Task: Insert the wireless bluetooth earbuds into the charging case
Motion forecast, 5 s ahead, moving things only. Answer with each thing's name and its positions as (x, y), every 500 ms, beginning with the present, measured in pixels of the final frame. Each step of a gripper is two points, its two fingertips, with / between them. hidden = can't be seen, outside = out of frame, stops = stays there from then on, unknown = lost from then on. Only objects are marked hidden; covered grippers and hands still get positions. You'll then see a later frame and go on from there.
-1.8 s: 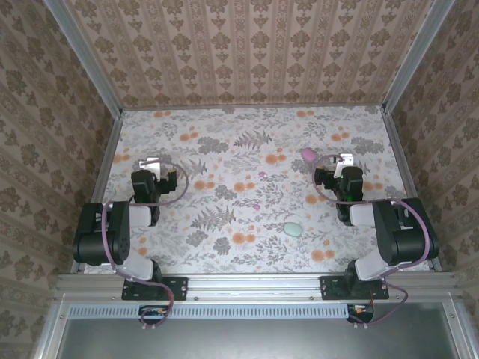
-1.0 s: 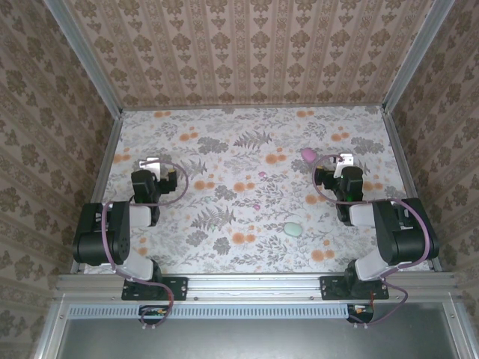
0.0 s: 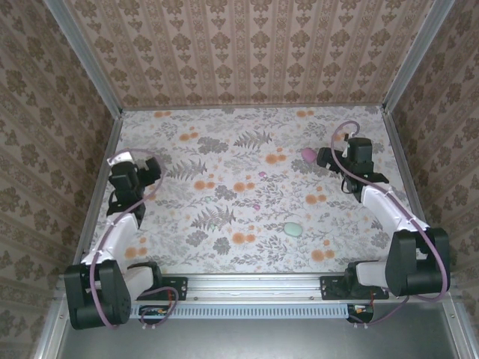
robot's left gripper: (124, 171)/(150, 161) (153, 178)/(175, 168) (171, 184)/(193, 176) (171, 186)/(194, 178) (170, 187)/(192, 179) (169, 187)/(192, 179) (167, 186)/(190, 178) (167, 186)/(190, 178) (167, 188)/(190, 180) (178, 179)/(197, 172) (226, 154)/(245, 153)
robot's right gripper: (324, 153)/(350, 159) (307, 158)/(325, 163) (302, 152)/(319, 155) (297, 154)/(314, 153) (295, 158)/(312, 154) (299, 156)/(314, 153) (301, 158)/(313, 155) (301, 156)/(312, 154) (300, 157)/(310, 155) (290, 152)/(298, 150) (264, 167)/(269, 159)

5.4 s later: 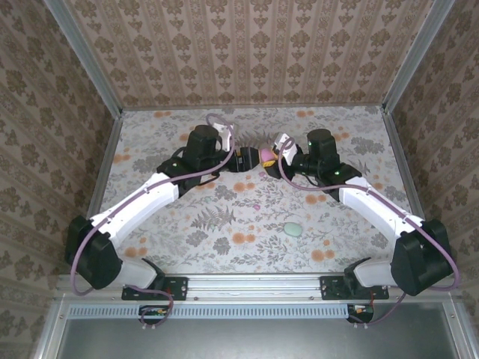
pink charging case: (267, 156) (266, 156) (266, 156) (260, 146) (265, 141) (265, 141) (266, 142) (260, 148) (259, 151) (258, 153) (258, 155)
robot's left gripper: (244, 155)/(259, 156) (254, 153)/(265, 153) (261, 153)/(265, 153) (254, 145)/(258, 143) (260, 139)/(262, 137) (260, 139)/(263, 137) (257, 141)/(264, 136) (233, 147)/(247, 159) (243, 152)/(253, 168) (249, 150)/(256, 164) (251, 151)/(257, 164)
robot's right gripper: (262, 163)/(267, 154) (260, 164)/(265, 154) (261, 164)/(266, 153) (274, 156)/(284, 141) (265, 156)/(274, 139) (264, 150)/(269, 136) (264, 150)/(268, 140) (264, 152)/(264, 144) (263, 158)/(262, 149) stops

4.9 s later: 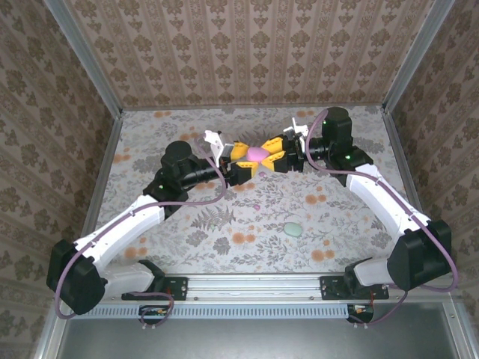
pink charging case: (258, 155) (258, 155) (258, 155) (257, 154) (255, 153) (254, 151) (254, 147) (256, 146) stops
robot's left gripper: (251, 150)/(258, 164) (252, 152)/(258, 164) (253, 152)/(259, 164) (254, 154)/(259, 164) (255, 154)/(259, 163) (250, 151)/(255, 159) (251, 145)/(257, 153) (252, 144)/(257, 152) (252, 145)/(258, 152) (254, 147)/(259, 154) (255, 148)/(260, 156)
robot's right gripper: (262, 161)/(261, 152) (262, 161)/(261, 152) (262, 161)/(261, 152) (262, 161)/(261, 152) (262, 161)/(261, 151) (263, 155)/(265, 141) (263, 144)/(268, 139) (263, 152)/(268, 146) (262, 150)/(267, 144) (261, 139)/(267, 133) (260, 129)/(267, 125)

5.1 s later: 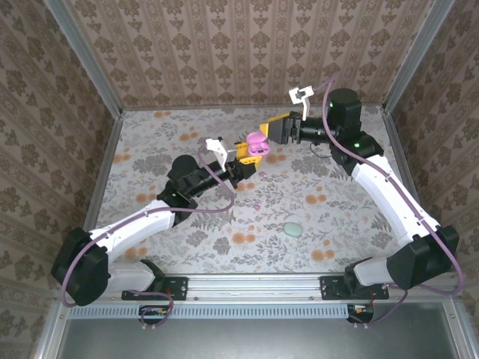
pink charging case: (257, 144) (249, 144) (242, 145) (243, 147) (245, 147) (246, 147) stops
pink earbud: (263, 174) (263, 174) (263, 174) (263, 174) (265, 176) (266, 179) (269, 182) (272, 185) (272, 184) hidden hidden
robot's left gripper: (255, 149)/(260, 157) (246, 149)/(252, 157) (239, 150)/(245, 157) (240, 151)/(246, 159) (242, 153)/(248, 160) (244, 152)/(250, 159) stops
robot's right gripper: (260, 127)/(268, 123) (283, 121)/(290, 121) (271, 159)/(277, 162) (253, 162)/(262, 164) (252, 168)/(261, 168) (256, 175)/(262, 175) (260, 181)/(268, 180) (267, 184)/(276, 183) (268, 179)/(277, 179) (267, 181)/(276, 181) (268, 187)/(277, 187)

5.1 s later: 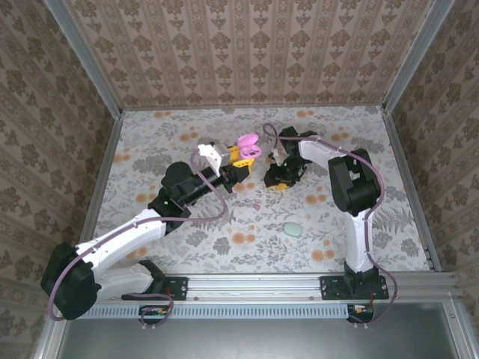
pink earbud: hidden hidden (270, 182) (270, 183) (271, 184) (271, 184) (270, 185) (269, 186) (268, 186) (266, 188) (261, 191)
robot's right gripper: (267, 188)/(276, 189) (262, 188)/(270, 189) (270, 173)/(277, 174) (269, 179)/(275, 179) (268, 183)/(274, 183) (267, 184)/(273, 184) (266, 186)/(272, 186) (266, 187)/(271, 187) (263, 186)/(268, 186) (261, 188)/(269, 189) (257, 191)/(264, 193)

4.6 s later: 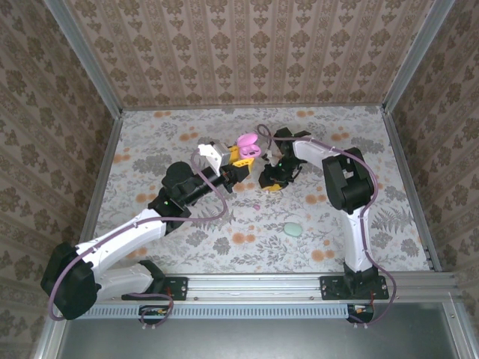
pink charging case: (249, 146) (249, 146) (243, 143) (239, 143) (236, 144) (236, 144) (236, 145) (241, 146) (245, 147) (247, 147) (249, 150)
pink earbud: (266, 188) (260, 191) (257, 192) (255, 193) (254, 194) (256, 193) (259, 192) (268, 171) (270, 159) (271, 152) (272, 146)
robot's left gripper: (245, 151)/(251, 158) (245, 151)/(251, 158) (245, 151)/(251, 158) (235, 147)/(241, 154) (233, 150)/(239, 157) (232, 150)/(239, 157) (233, 150)/(240, 157) (238, 152)/(245, 159) (242, 152)/(248, 158) stops
robot's right gripper: (261, 190)/(268, 190) (256, 191)/(263, 192) (258, 188)/(265, 189) (250, 191)/(257, 191) (250, 191)/(257, 191) (251, 193)/(257, 192) (255, 193)/(260, 193) (265, 167)/(268, 169) (268, 153)/(269, 155) (268, 146)/(269, 149) (271, 141)/(272, 144)

